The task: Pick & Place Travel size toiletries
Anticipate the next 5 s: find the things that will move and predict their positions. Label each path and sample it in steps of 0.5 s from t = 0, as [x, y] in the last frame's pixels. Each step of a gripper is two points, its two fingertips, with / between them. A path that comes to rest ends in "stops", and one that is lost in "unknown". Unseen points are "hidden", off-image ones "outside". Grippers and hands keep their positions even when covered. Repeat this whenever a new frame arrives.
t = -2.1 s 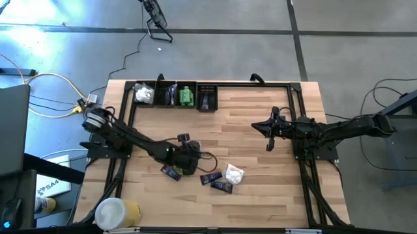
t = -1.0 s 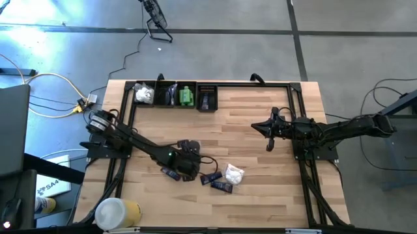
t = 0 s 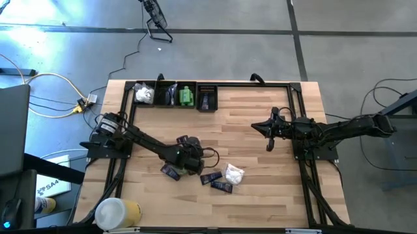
clear plastic packet: [193, 147] [194, 146] [195, 145] [196, 144] [183, 126] [175, 109] [169, 91] [173, 90] [170, 90] stops
robot's left gripper: [192, 152]/[192, 154] [194, 154]/[194, 154] [198, 150]/[198, 150] [199, 149]/[199, 149] [187, 134]/[187, 134] [176, 113]/[176, 113] [173, 101]/[173, 101] [175, 100]/[175, 100] [171, 95]/[171, 95] stops

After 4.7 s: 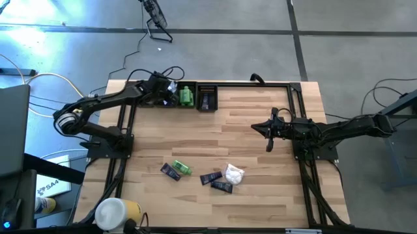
robot's left gripper: [172, 93]/[172, 93] [172, 94]/[172, 94] [172, 94]/[172, 94] [172, 94]/[172, 94] [171, 94]/[173, 95] [177, 89]/[179, 90] [183, 95]/[184, 95] [198, 111]/[199, 111] [207, 132]/[207, 133] stops

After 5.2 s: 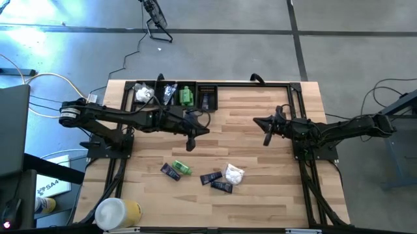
robot's left gripper: [210, 130]/[210, 131] [192, 132]/[192, 133] [172, 130]/[172, 131] [165, 130]/[165, 131] stops
robot's right gripper: [253, 119]/[253, 119] [254, 118]/[254, 118] [254, 117]/[254, 117] [254, 117]/[254, 117] [252, 118]/[252, 118] [235, 123]/[235, 123] [225, 139]/[225, 139] [219, 154]/[219, 154] [220, 172]/[219, 162] [219, 178]/[218, 167] [220, 179]/[219, 168]

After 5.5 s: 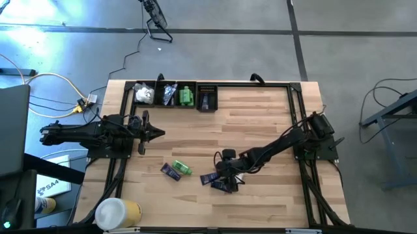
dark blue tube: [211, 177] [211, 177] [210, 177] [210, 177] [207, 169] [203, 151] [201, 121] [204, 102] [205, 96] [206, 98] [207, 100]
robot's right gripper: [220, 181]/[219, 170] [219, 180]/[218, 170] [219, 178]/[219, 173] [219, 178]/[219, 173] [218, 176]/[218, 171] [212, 154]/[213, 149] [208, 126]/[210, 121] [208, 108]/[212, 104] [208, 103]/[212, 99] [211, 105]/[214, 102] [211, 106]/[215, 101]

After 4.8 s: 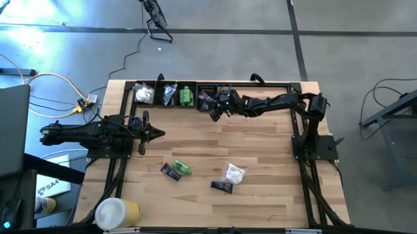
robot's right gripper: [211, 105]/[215, 102] [209, 104]/[212, 100] [200, 121]/[202, 118] [199, 134]/[199, 132] [199, 135]/[199, 133] [204, 139]/[204, 138] [218, 154]/[219, 152] [216, 148]/[216, 147] [214, 149]/[215, 148] [223, 161]/[223, 161] [234, 162]/[235, 162]

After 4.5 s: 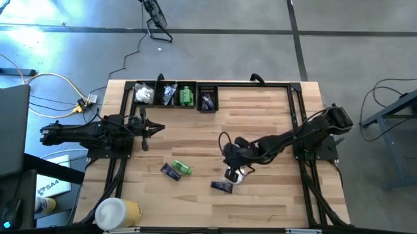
bag of white cotton balls: [234, 174] [234, 174] [234, 174] [234, 174] [234, 174] [233, 174] [231, 174] [229, 174] [228, 174] [225, 171] [224, 156]
robot's right gripper: [224, 162]/[224, 162] [235, 162]/[235, 162] [236, 165]/[241, 161] [235, 167]/[245, 162] [240, 173]/[251, 171] [238, 173]/[248, 172] [234, 172]/[243, 171] [234, 173]/[240, 172] [236, 172]/[237, 172] [234, 172]/[234, 172] [232, 157]/[232, 157]

